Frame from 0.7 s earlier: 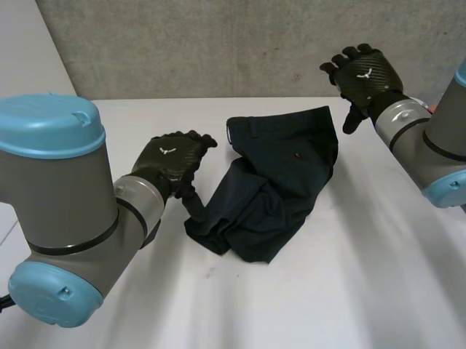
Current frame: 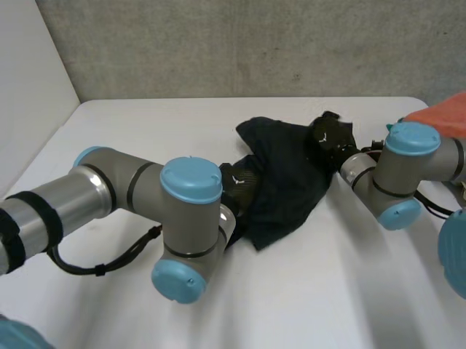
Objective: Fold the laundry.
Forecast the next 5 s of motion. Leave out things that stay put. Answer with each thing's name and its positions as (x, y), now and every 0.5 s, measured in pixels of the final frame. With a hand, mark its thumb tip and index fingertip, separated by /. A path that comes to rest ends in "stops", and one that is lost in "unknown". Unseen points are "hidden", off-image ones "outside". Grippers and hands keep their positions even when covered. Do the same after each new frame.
dark navy shorts: (277, 182) (237, 207) (214, 224) (218, 228) (220, 229) (217, 224) (213, 212) (208, 201) (208, 198) (208, 198) (197, 182)
left robot hand: (244, 220)/(262, 180) (187, 202)/(198, 174) (151, 202)/(163, 178) (155, 236)/(170, 206) (159, 249)/(173, 218) (150, 210)/(160, 176) (136, 162)/(141, 113) (122, 114)/(122, 49) (117, 177)/(122, 123) (114, 268)/(127, 230) (98, 193)/(109, 169)
right robot hand: (315, 161)/(307, 138) (316, 187)/(302, 159) (314, 206)/(295, 177) (312, 215)/(292, 182) (317, 224)/(298, 188) (311, 206)/(297, 176) (302, 154)/(288, 104) (292, 101)/(279, 33) (285, 166)/(270, 109) (280, 261)/(261, 222) (317, 167)/(310, 148)

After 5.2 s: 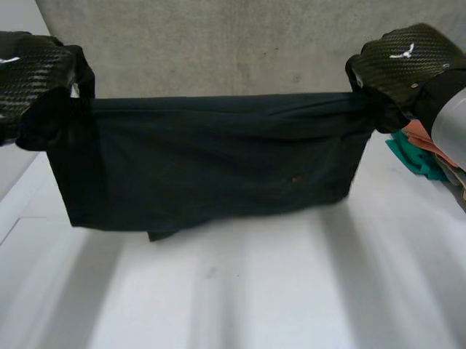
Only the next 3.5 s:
dark navy shorts: (208, 160) (233, 76) (226, 100) (224, 155) (223, 211) (222, 243) (222, 238) (222, 234)
left robot hand: (82, 122)/(90, 100) outside (135, 126)/(143, 102) (149, 158)/(159, 131) (162, 190)/(176, 161) (165, 229)/(182, 196) (153, 279)/(172, 240) (141, 329)/(162, 284)
right robot hand: (370, 119)/(358, 93) outside (315, 113)/(305, 90) (320, 179)/(306, 156) (325, 245)/(306, 221) (327, 279)/(307, 254) (326, 264)/(308, 238) (326, 250)/(309, 222)

